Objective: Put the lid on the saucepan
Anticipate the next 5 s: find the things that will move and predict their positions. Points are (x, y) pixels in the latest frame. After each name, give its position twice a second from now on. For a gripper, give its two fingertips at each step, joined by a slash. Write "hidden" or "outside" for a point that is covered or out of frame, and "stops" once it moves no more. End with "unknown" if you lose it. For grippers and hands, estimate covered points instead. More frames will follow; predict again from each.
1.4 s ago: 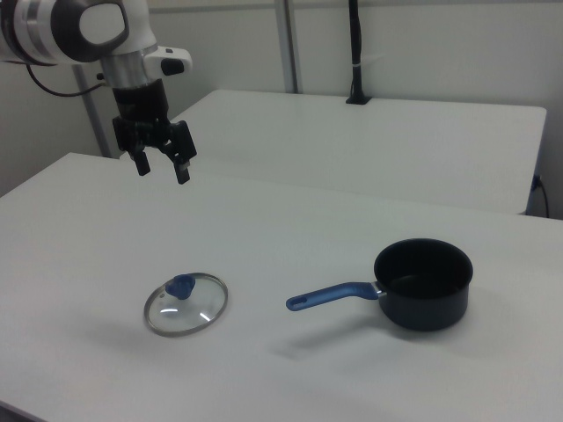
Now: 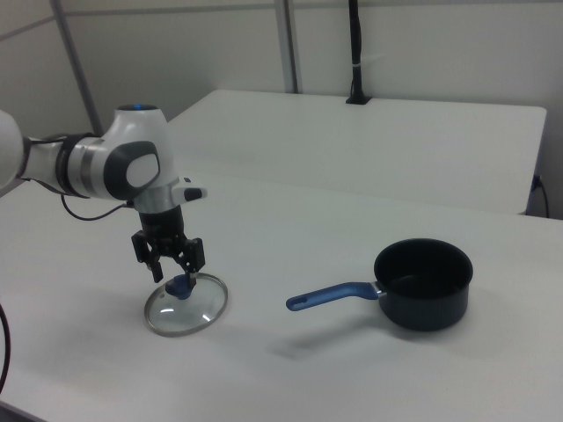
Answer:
glass lid with blue knob: (186, 303) (186, 303) (187, 297) (189, 290) (199, 283) (273, 270) (347, 257) (416, 246) (416, 253) (416, 260) (414, 257)
robot gripper: (158, 280)/(192, 287) (170, 290)/(194, 290) (171, 283)/(195, 285) (172, 276)/(196, 280) (181, 268)/(205, 275) (253, 258)/(278, 265) (325, 249)/(350, 255) (392, 240)/(419, 247) (393, 247)/(420, 253) stops

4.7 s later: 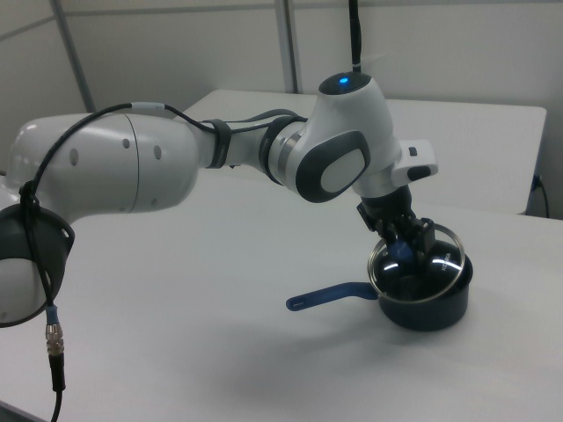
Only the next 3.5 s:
robot gripper: (393, 255)/(421, 261) (391, 246)/(420, 253) (396, 243)/(425, 250) (397, 244)/(428, 253) (388, 241)/(424, 254) (361, 214)/(403, 228) (274, 198)/(314, 210) (187, 181)/(225, 192)

